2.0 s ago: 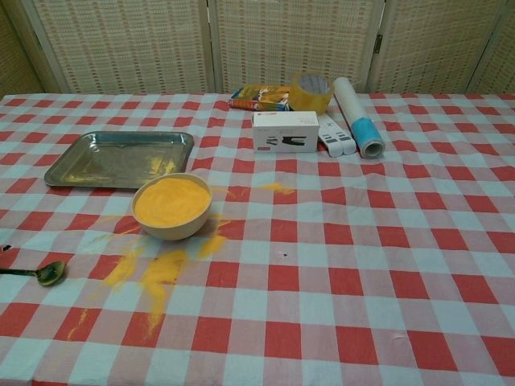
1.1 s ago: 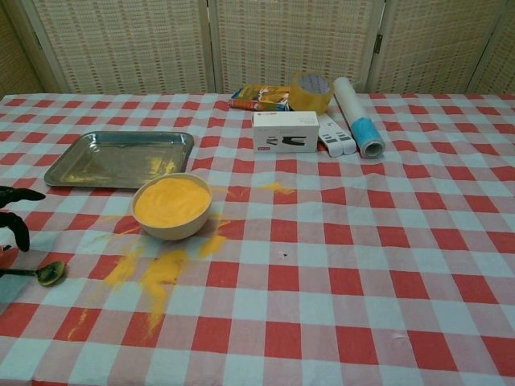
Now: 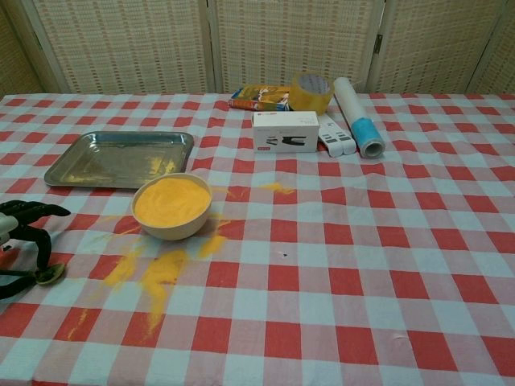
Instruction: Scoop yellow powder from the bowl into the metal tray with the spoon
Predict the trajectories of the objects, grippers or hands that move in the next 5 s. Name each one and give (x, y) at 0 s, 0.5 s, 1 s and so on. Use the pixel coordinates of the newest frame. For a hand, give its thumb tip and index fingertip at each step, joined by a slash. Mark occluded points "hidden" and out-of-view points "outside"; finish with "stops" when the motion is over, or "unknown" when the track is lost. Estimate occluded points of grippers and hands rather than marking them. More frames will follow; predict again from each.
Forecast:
dark metal spoon: (27, 273) (27, 273) (28, 273) (24, 268) (21, 232) (47, 179) (108, 158) (142, 160) (152, 174) (159, 185) (163, 190)
left robot hand: (34, 279)/(41, 270) (35, 279)/(41, 270) (33, 277)/(35, 268) (31, 272)/(30, 264) (29, 235)/(26, 228) (56, 183)/(55, 176) (111, 163)/(112, 157) (142, 163)/(145, 157) (150, 176)/(155, 170) (156, 186)/(161, 181) (161, 191)/(166, 186)

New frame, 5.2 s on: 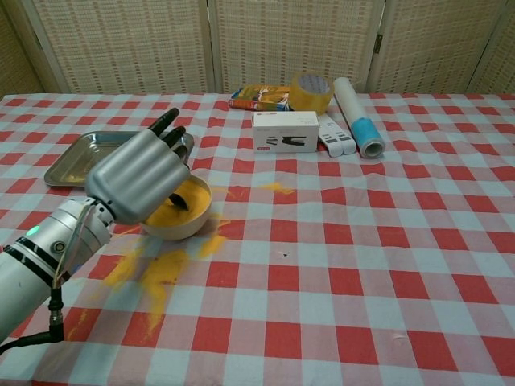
dark metal spoon: (164, 191) (160, 188) (156, 186) (156, 186) (156, 186) (156, 186) (155, 187) (155, 187) (154, 186) (152, 164) (148, 153)
left robot hand: (163, 193)/(167, 188) (155, 197)/(199, 159) (140, 175)/(171, 141) (106, 161)/(119, 152) (110, 167)/(126, 153) (112, 168)/(121, 160) (111, 175)/(117, 170) (113, 177)/(115, 174) (111, 175)/(113, 171) (107, 156)/(109, 153) (103, 139)/(105, 135)

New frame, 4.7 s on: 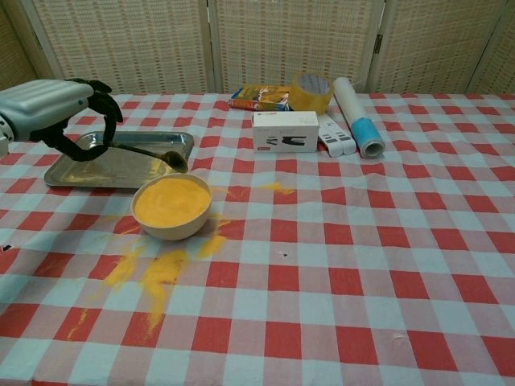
dark metal spoon: (150, 154) (146, 152) (146, 166) (138, 179) (143, 160) (161, 170) (138, 177) (132, 178) (140, 169) (138, 185) (142, 174)
left robot hand: (105, 147)/(107, 144) (102, 133)/(104, 129) (105, 142)/(107, 138) (93, 154)/(96, 150) (100, 136)/(102, 131) (120, 147)/(121, 142) (91, 159)/(93, 154) (81, 161)/(84, 156) (88, 148)/(91, 142) (90, 163)/(93, 157) (94, 154)/(97, 148)

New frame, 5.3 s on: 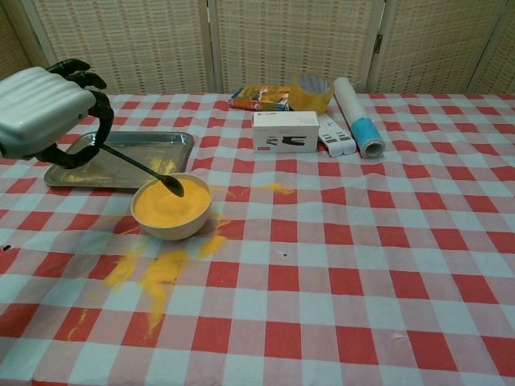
dark metal spoon: (144, 168) (133, 190) (140, 184) (146, 167) (145, 170) (133, 180) (124, 171) (120, 137) (116, 138) (117, 154) (120, 162)
left robot hand: (97, 148)/(99, 143) (85, 171)/(87, 166) (96, 165)/(98, 161) (101, 151)/(103, 146) (100, 153)/(102, 149) (85, 166)/(88, 161) (74, 156)/(76, 151) (71, 126)/(72, 121) (72, 133)/(73, 129) outside outside

